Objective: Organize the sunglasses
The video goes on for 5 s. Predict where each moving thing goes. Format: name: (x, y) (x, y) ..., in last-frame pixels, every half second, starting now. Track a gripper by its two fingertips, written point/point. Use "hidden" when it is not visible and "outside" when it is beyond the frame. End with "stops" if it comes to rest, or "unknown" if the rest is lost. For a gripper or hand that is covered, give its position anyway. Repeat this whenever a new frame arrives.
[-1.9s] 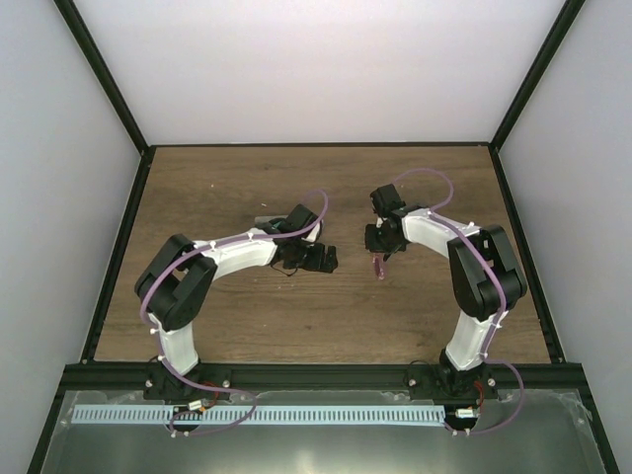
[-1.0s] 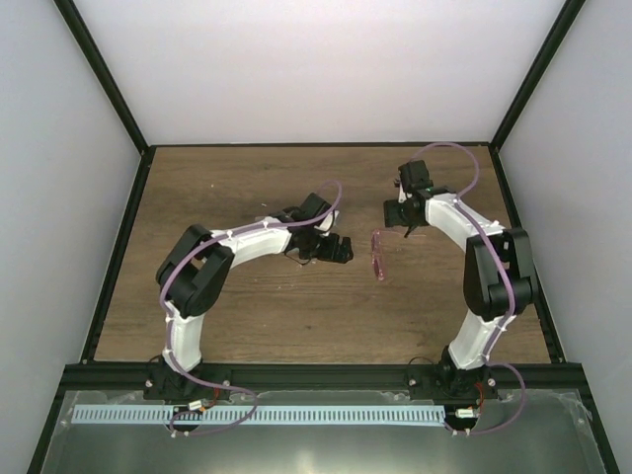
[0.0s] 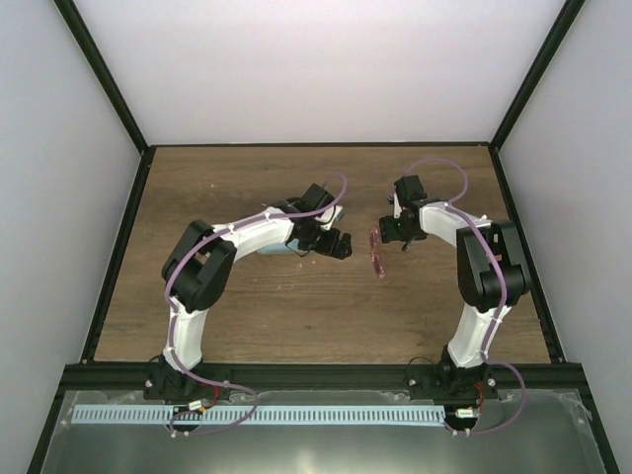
pink sunglasses: (379, 253) (379, 253) hidden hidden hidden (389, 274) (392, 274) (390, 268) (384, 264) (381, 262) (379, 260)
robot's left gripper: (321, 247)/(350, 253) (323, 248)/(350, 254) (346, 272)/(371, 281) (357, 278)/(381, 286) (374, 278)/(391, 281) (378, 278)/(396, 279) (381, 270)/(398, 270) (378, 252)/(390, 254) (375, 249)/(384, 251) (373, 248)/(382, 249) (370, 245)/(379, 246)
robot's right gripper: (384, 235)/(407, 233) (396, 219)/(404, 220) (404, 219)/(413, 221) (405, 226)/(413, 227) (406, 234)/(409, 235) (400, 248)/(402, 249) (407, 232)/(414, 234) (411, 240)/(419, 242) (415, 247)/(420, 248) (411, 252)/(414, 252) (400, 261)/(404, 262)

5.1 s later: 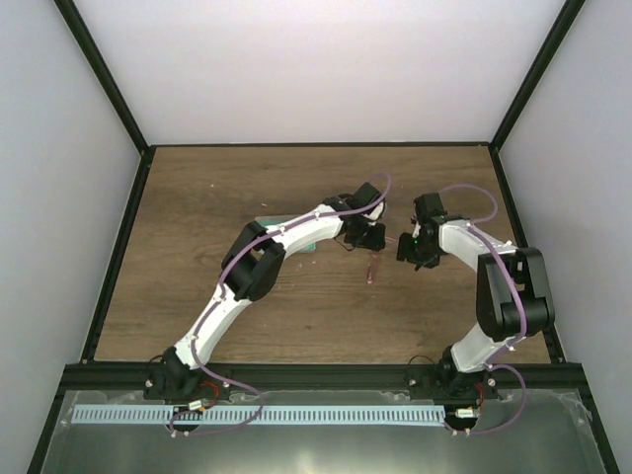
pink sunglasses: (378, 260) (374, 258) (373, 258) (373, 257) (371, 257) (369, 255) (364, 251) (360, 249) (348, 247) (345, 246) (331, 244)
grey glasses case with green lining: (285, 235) (285, 235) (285, 235) (285, 235) (285, 235) (285, 235) (285, 235) (285, 235) (285, 235) (284, 233) (276, 218)
robot's left gripper: (370, 245)/(378, 246) (365, 245)/(374, 246) (365, 245)/(374, 247) (363, 244)/(373, 246) (363, 244)/(373, 246) (361, 243)/(371, 246) (356, 241)/(367, 243) (353, 240)/(364, 242) (341, 238)/(361, 242) (317, 240)/(343, 244) (303, 188)/(334, 191)
robot's right gripper: (397, 256)/(414, 260) (398, 238)/(420, 239) (395, 242)/(411, 243) (397, 245)/(405, 246) (385, 253)/(391, 254) (382, 237)/(402, 236) (386, 242)/(396, 240) (374, 249)/(375, 249) (364, 252)/(370, 252) (368, 231)/(381, 231) (363, 224)/(391, 231)

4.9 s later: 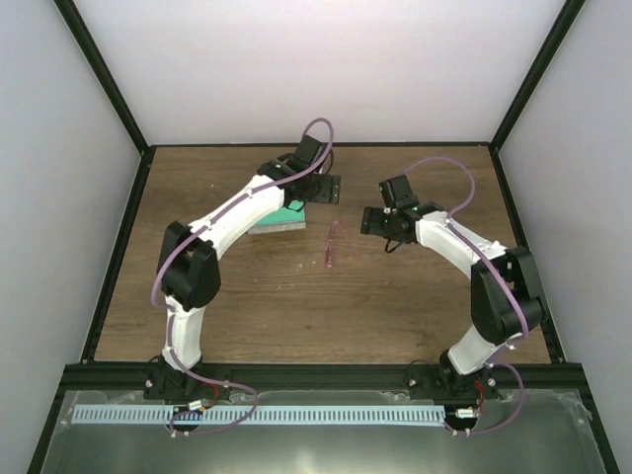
pink sunglasses: (331, 244) (331, 244) (331, 244) (331, 244) (330, 244) (334, 246) (349, 246) (387, 252) (388, 261) stops
grey glasses case with green lining: (276, 218) (276, 218) (276, 219) (277, 229) stops
robot's left gripper: (303, 188)/(334, 191) (285, 192)/(316, 193) (263, 220)/(287, 219) (264, 240)/(287, 238) (265, 244)/(287, 241) stops
robot's right gripper: (363, 224)/(391, 231) (343, 224)/(371, 231) (324, 231)/(350, 236) (322, 234)/(349, 239) (321, 229)/(352, 234) (328, 241)/(343, 241) (344, 242)/(353, 241) (389, 243)/(399, 240) (375, 252)/(392, 246) (374, 241)/(395, 241) (371, 242)/(388, 244)

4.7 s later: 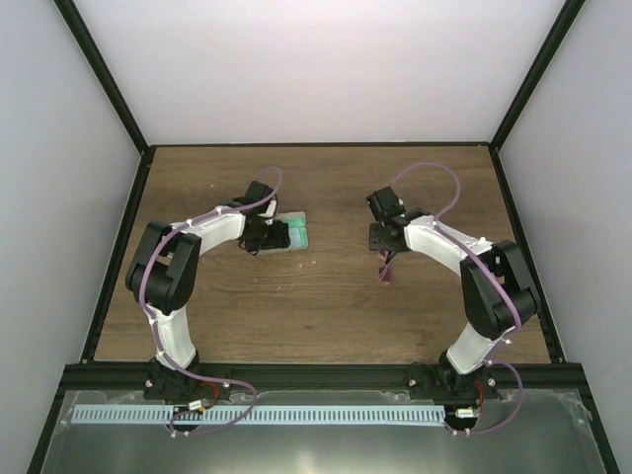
pink sunglasses: (385, 264) (385, 264) (385, 264) (386, 264) (386, 264) (386, 264) (386, 264) (385, 264) (370, 254) (344, 243) (310, 241)
grey glasses case with green lining: (278, 233) (278, 233) (278, 233) (278, 233) (278, 233) (278, 233) (278, 233) (282, 237) (290, 241) (297, 244) (297, 244)
robot's left gripper: (267, 245)/(289, 243) (267, 245)/(289, 243) (269, 245)/(291, 243) (270, 246)/(292, 243) (271, 240)/(295, 238) (273, 210)/(299, 211) (232, 202)/(258, 196) (241, 222)/(264, 214) (253, 245)/(278, 240) stops
robot's right gripper: (376, 240)/(394, 241) (374, 250)/(390, 252) (379, 260)/(392, 262) (384, 262)/(389, 263) (386, 262)/(390, 262) (386, 262)/(390, 262) (385, 261)/(389, 262) (384, 262)/(388, 262) (380, 261)/(384, 262) (339, 237)/(343, 238) (304, 234)/(308, 234)

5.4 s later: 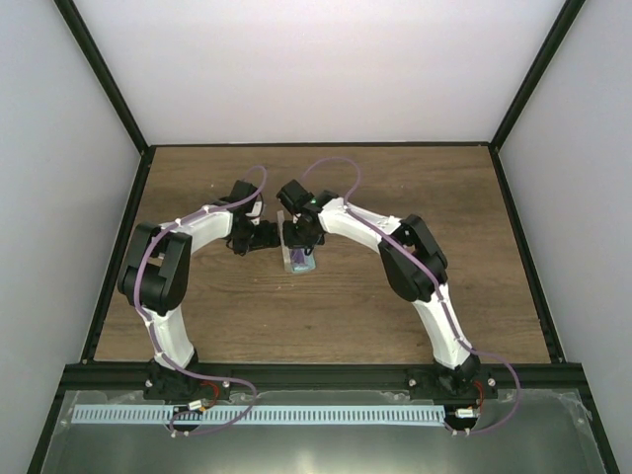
robot's left gripper: (254, 248)/(279, 243) (254, 247)/(279, 243) (254, 248)/(279, 243) (254, 248)/(279, 243) (254, 248)/(279, 244) (253, 247)/(278, 242) (258, 246)/(283, 241) (261, 244)/(285, 238) (264, 242)/(289, 237) stops
robot's right gripper: (294, 245)/(298, 245) (298, 246)/(302, 246) (299, 250)/(304, 249) (298, 248)/(309, 247) (320, 246)/(325, 247) (322, 246)/(322, 246) (314, 248)/(314, 248) stops

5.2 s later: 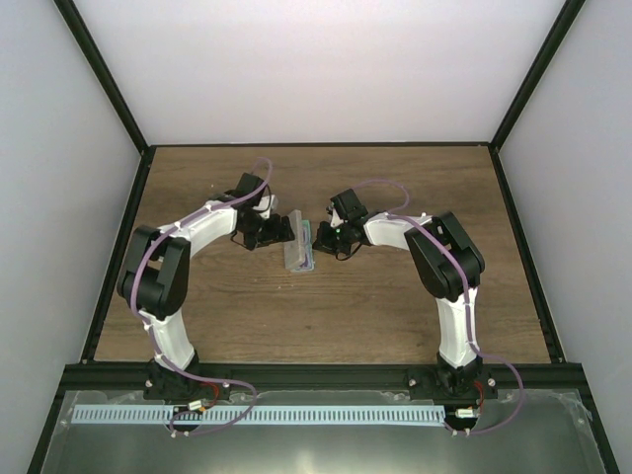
grey glasses case with green lining: (298, 243) (299, 243) (300, 244) (300, 245) (300, 245) (303, 245) (309, 245) (361, 231) (403, 228) (409, 265) (408, 271)
robot's left gripper: (269, 243)/(293, 238) (272, 244)/(296, 239) (273, 245)/(297, 240) (270, 245)/(296, 240) (233, 238)/(262, 225) (220, 241)/(248, 227) (221, 247)/(249, 233) stops
robot's right gripper: (313, 248)/(313, 248) (313, 248)/(313, 248) (313, 248)/(313, 248) (323, 247)/(324, 248) (291, 222)/(321, 226) (285, 242)/(318, 241) (294, 243)/(318, 242) (366, 213)/(391, 215) (390, 225)/(414, 226) (393, 261)/(420, 264) (398, 230)/(433, 232)

